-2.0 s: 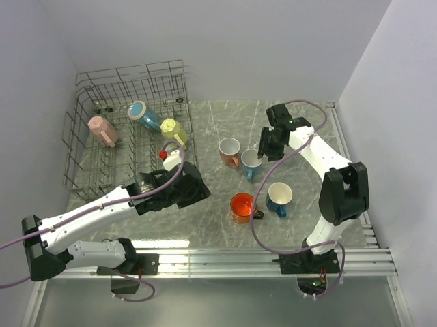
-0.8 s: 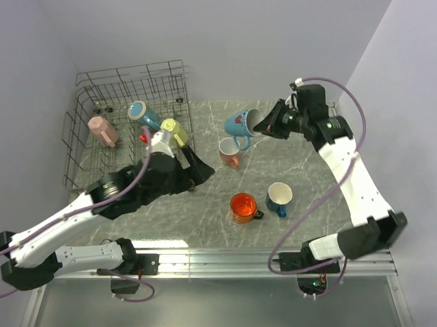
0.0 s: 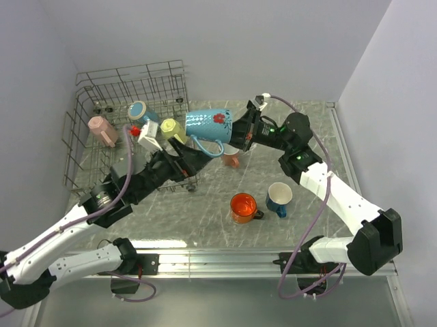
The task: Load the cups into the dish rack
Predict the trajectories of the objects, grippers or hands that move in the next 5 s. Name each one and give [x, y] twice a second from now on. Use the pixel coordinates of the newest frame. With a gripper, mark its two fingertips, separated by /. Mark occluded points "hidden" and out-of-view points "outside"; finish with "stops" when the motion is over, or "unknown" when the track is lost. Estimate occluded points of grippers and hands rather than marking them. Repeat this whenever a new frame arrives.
light blue flower mug: [208, 128] [206, 128] [203, 126] [206, 127] [211, 123] [164, 105] [130, 115] [123, 124] [126, 131] [129, 135] [131, 138]
robot's left gripper: [198, 159]/[213, 154] [200, 158]/[211, 156] [206, 150]/[216, 148] [210, 146]/[214, 145] [211, 141]/[212, 140] [164, 122]/[167, 121] [117, 130]/[120, 129] [121, 136]/[124, 134] [129, 142]/[132, 140] [128, 147]/[133, 144] [126, 152]/[137, 147]
robot's right gripper: [214, 133]/[214, 133] [209, 133]/[209, 133] [208, 135]/[208, 135] [210, 135]/[210, 135] [210, 134]/[210, 139] [229, 146]/[232, 152] [238, 159]/[241, 164] [240, 164]/[243, 169] [240, 165]/[243, 169] stops

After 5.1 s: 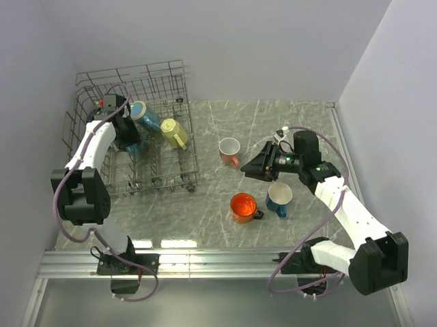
salmon flower mug: [229, 152] [229, 152] [229, 152] [229, 152] [229, 152] [233, 141] [238, 126] [236, 123] [233, 126] [235, 127] [221, 127]
robot's left gripper: [127, 150]/[138, 145] [119, 139]/[132, 133] [120, 165]/[134, 158] [120, 178]/[133, 170] [124, 177]/[136, 170] [125, 177]/[137, 170] [139, 167]/[162, 156] [206, 154]/[222, 147] [228, 149]/[242, 144] [234, 144]/[238, 142] [224, 139]/[226, 138]
robot's right gripper: [242, 169]/[245, 173] [244, 156]/[249, 161] [245, 145]/[251, 147] [242, 152]/[248, 154] [235, 143]/[241, 144] [238, 153]/[240, 153] [246, 139]/[248, 139] [233, 135]/[234, 136] [230, 128]/[230, 130] [227, 134]/[226, 135] [223, 132]/[221, 138]

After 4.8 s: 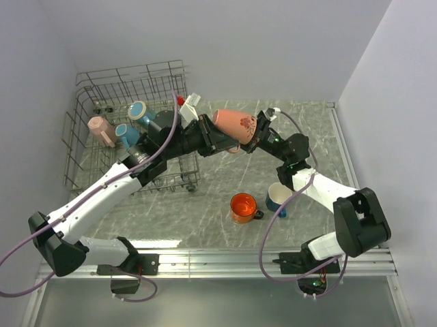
salmon flower mug: [235, 127] [193, 127] [151, 127] [144, 131] [151, 139] [152, 143] stops
robot's left gripper: [235, 142]/[237, 141] [177, 132]/[179, 131] [143, 140]/[146, 139] [144, 140]/[147, 139] [151, 149]/[153, 148] [146, 150]/[160, 145] [138, 141]/[156, 134] [128, 164]/[145, 154] [132, 172]/[148, 163] [145, 171]/[163, 164] [150, 168]/[167, 161]
robot's right gripper: [226, 130]/[225, 132] [227, 139]/[229, 145] [231, 152]/[234, 157] [235, 156]/[238, 161] [235, 157]/[239, 162] [236, 159]/[240, 164] [241, 166]/[247, 170] [242, 184]/[251, 184] [241, 187]/[250, 185] [241, 199]/[251, 195] [243, 197]/[252, 193]

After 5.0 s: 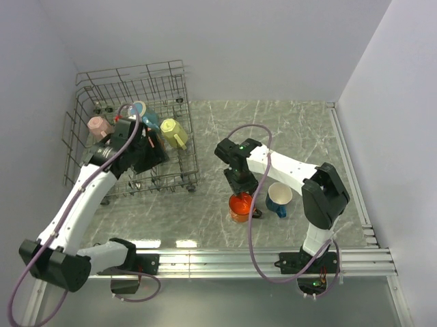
orange mug with black handle: [242, 207] [227, 208] [215, 191] [219, 144] [199, 125] [188, 115] [188, 113] [182, 117] [136, 129] [127, 158] [129, 163]
robot's left gripper: [152, 166]/[168, 159] [158, 149]/[173, 142] [153, 156]/[172, 149] [149, 144]/[172, 136] [184, 150]/[195, 141] [189, 133]/[193, 128] [192, 128]/[192, 127] [183, 131]/[184, 130] [135, 144]/[137, 142] [125, 171]/[128, 169] [129, 174]/[131, 173]
robot's right gripper: [241, 198]/[250, 194] [235, 205]/[237, 204] [227, 194]/[228, 194] [235, 138]/[236, 138] [206, 132]/[206, 133] [195, 121]/[195, 122] [193, 118]/[193, 119] [202, 133]/[206, 138] [226, 151]/[231, 155] [229, 155]/[234, 158] [229, 156]/[233, 159]

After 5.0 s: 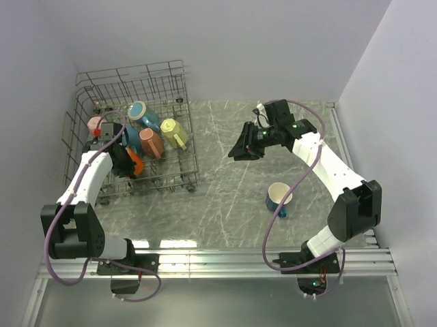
dark blue mug: [279, 199] [279, 199] [279, 199] [279, 199] [279, 199] [283, 197] [275, 165] [245, 121] [215, 121] [195, 123] [190, 127]
robot's left gripper: [129, 175]/[131, 173] [123, 177]/[138, 169] [120, 161]/[136, 152] [125, 161]/[142, 152] [125, 161]/[142, 153] [127, 162]/[144, 154] [128, 162]/[144, 153] [138, 143]/[156, 133] [168, 137]/[175, 132] [179, 135]/[186, 136] [178, 134]/[187, 136]
robot's right gripper: [229, 156]/[233, 159] [229, 156]/[234, 159] [249, 163]/[257, 165] [268, 179]/[278, 181] [268, 187]/[277, 189] [269, 196]/[273, 197] [267, 183]/[269, 183] [238, 111]/[240, 112] [222, 101]/[222, 103] [200, 108]/[199, 110] [197, 114]/[196, 115]

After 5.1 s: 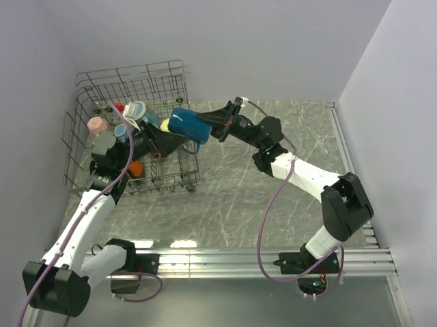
dark blue mug: [190, 127] [188, 129] [186, 134] [181, 140] [165, 126] [164, 133] [171, 151] [175, 159] [175, 160] [173, 165] [173, 166]
robot's left gripper: [180, 135]/[188, 137] [191, 144]/[192, 144] [188, 147]/[189, 148] [181, 155]/[183, 155] [163, 135]/[166, 135] [164, 151]/[167, 151] [169, 166]/[172, 167] [171, 169]/[174, 170] [161, 168]/[176, 170] [151, 157]/[176, 159] [154, 138]/[179, 138]
robot's right gripper: [195, 116]/[195, 117] [192, 117]/[191, 118] [191, 122]/[188, 127] [191, 138]/[189, 146] [201, 148]/[200, 155] [223, 163]/[226, 170] [230, 169]/[234, 175] [230, 171]/[235, 176] [232, 171]/[236, 176] [236, 152]/[241, 157] [242, 156]/[248, 160]

